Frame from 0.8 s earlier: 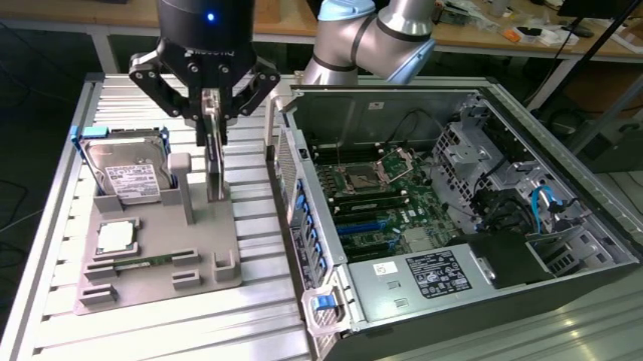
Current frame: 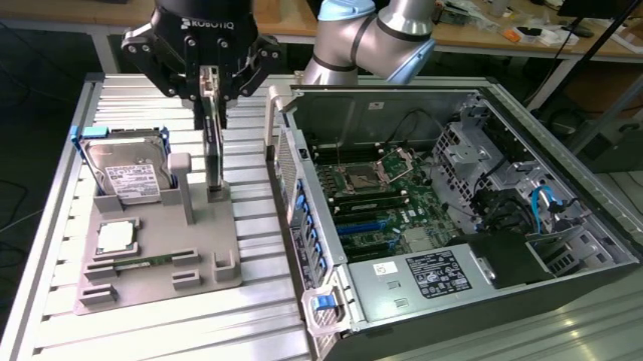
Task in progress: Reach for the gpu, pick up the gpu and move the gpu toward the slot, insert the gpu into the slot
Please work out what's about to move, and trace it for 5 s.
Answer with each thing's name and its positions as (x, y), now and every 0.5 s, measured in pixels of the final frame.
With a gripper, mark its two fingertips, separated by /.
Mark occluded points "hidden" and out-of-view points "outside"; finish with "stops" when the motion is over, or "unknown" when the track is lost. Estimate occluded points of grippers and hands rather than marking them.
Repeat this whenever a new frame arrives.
graphics card: (212, 131) (212, 124) (211, 118) (211, 111) (210, 104) (220, 103) (232, 104) (244, 104) (257, 105) (270, 106) (284, 107)
gripper: (220, 124)/(203, 125) (219, 115)/(202, 116) (219, 106)/(201, 106) (218, 99)/(200, 99) (219, 99)/(201, 99) (230, 99)/(212, 99) (241, 99)/(224, 99) (252, 99)/(235, 99) (261, 99)/(244, 99) (275, 99)/(259, 99) (288, 99)/(272, 99)

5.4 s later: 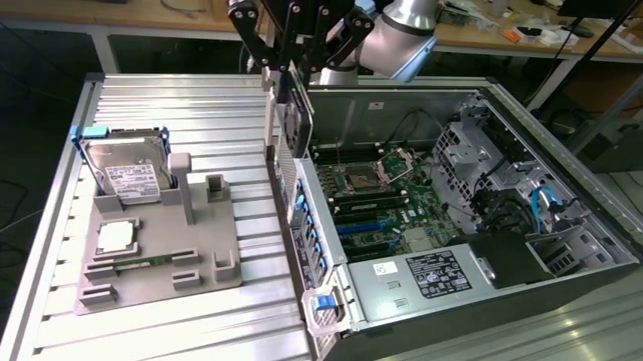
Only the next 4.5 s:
graphics card: (295, 107) (309, 108) (322, 108) (333, 108) (344, 108) (355, 108) (364, 109) (376, 109) (386, 109) (392, 109)
gripper: (298, 98)/(282, 99) (310, 98)/(295, 99) (322, 98)/(307, 98) (336, 98)/(321, 98) (346, 98)/(331, 98) (356, 97)/(342, 98) (366, 97)/(352, 98) (375, 97)/(362, 97) (384, 97)/(371, 97) (394, 97)/(381, 97)

